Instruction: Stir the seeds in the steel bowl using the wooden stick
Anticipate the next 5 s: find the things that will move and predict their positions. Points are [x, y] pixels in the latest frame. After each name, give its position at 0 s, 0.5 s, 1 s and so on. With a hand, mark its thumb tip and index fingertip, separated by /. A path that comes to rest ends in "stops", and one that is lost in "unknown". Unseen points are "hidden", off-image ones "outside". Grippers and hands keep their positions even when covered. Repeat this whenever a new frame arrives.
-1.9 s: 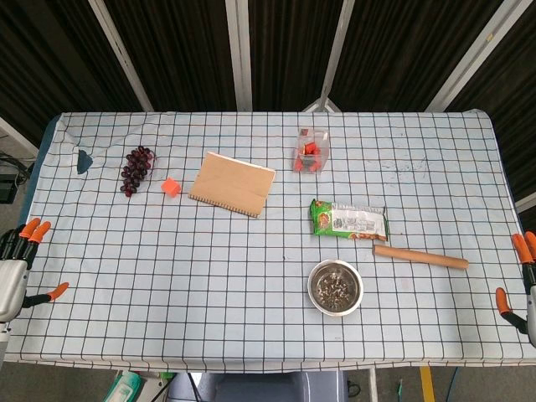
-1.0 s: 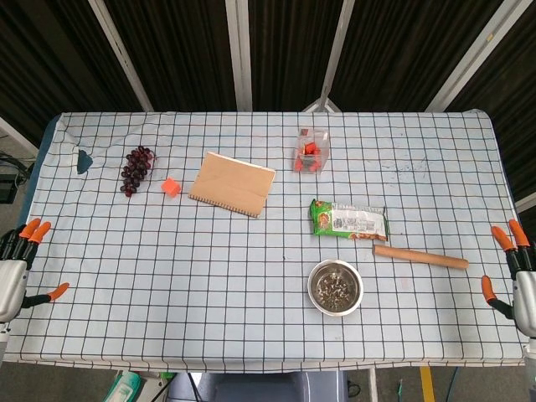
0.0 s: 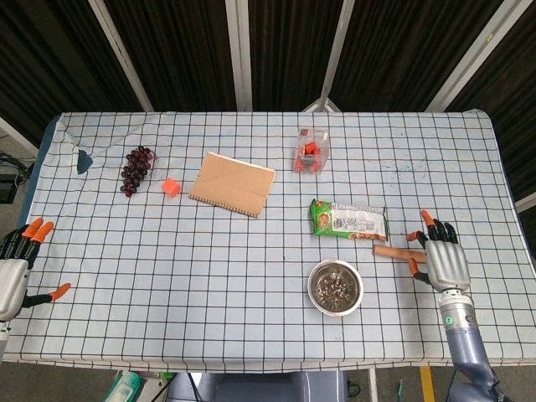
wooden stick: [420, 257] [420, 257] [420, 257] [420, 257] [420, 257] [421, 258] [421, 261] [421, 265] [416, 257] [409, 243] [407, 231]
right hand: [411, 259]/[408, 238] [402, 265]/[401, 237] [399, 264]/[400, 243] [400, 263]/[402, 243] [398, 264]/[401, 246] [399, 262]/[402, 249] [399, 263]/[402, 252] [398, 264]/[403, 254] [398, 257]/[403, 246] [398, 242]/[405, 231] [402, 228]/[413, 217]

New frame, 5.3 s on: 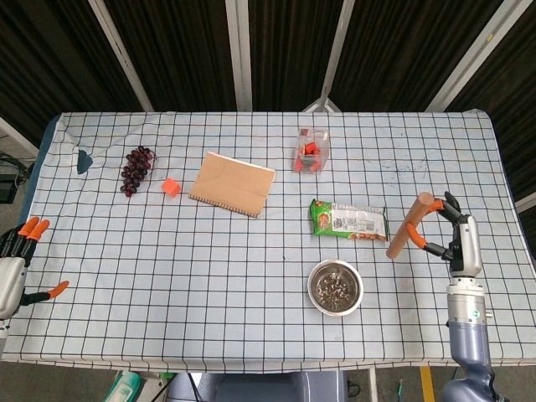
wooden stick: [410, 226] [394, 243] [379, 251] [368, 254] [367, 257] [369, 261] [365, 265] [361, 268] [359, 269] [360, 265] [356, 267]
right hand: [408, 224]/[421, 211] [394, 244]/[410, 226] [379, 252]/[398, 234] [369, 255]/[385, 238] [367, 258]/[385, 242] [369, 262]/[387, 247] [366, 266]/[383, 252] [361, 270]/[378, 255] [359, 271]/[376, 256] [360, 267]/[378, 252] [356, 269]/[373, 254]

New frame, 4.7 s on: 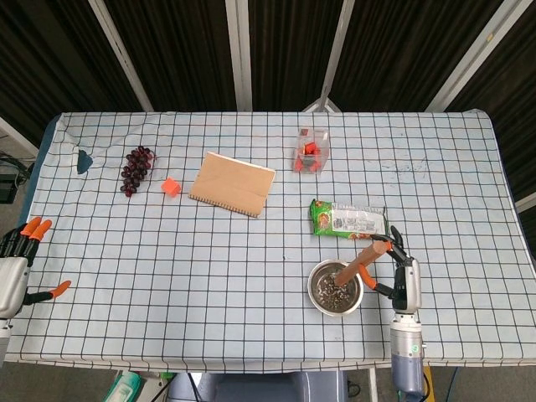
wooden stick: [361, 263] [353, 271] [352, 271] [353, 269] [351, 273] [351, 271] [366, 260] [397, 248] [413, 265] [422, 262] [415, 259]
right hand: [361, 265]/[379, 250] [353, 271]/[369, 256] [351, 272]/[368, 256] [351, 272]/[369, 255] [350, 274]/[367, 259] [349, 273]/[367, 256] [363, 264]/[374, 246] [389, 252]/[394, 238] [396, 271]/[397, 257] [402, 267]/[401, 255] [395, 264]/[394, 251]

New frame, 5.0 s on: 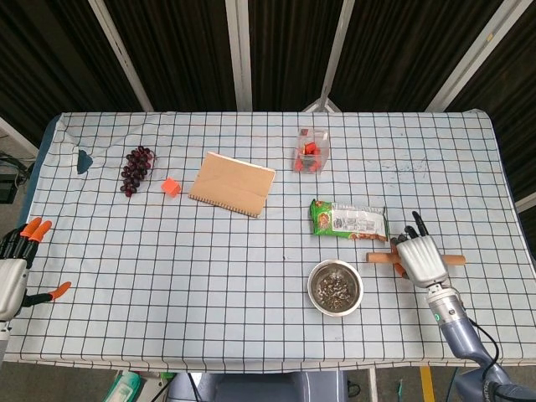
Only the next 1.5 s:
right hand: [395, 264]/[394, 251] [398, 261]/[394, 243] [418, 256]/[413, 224] [444, 253]/[441, 203]

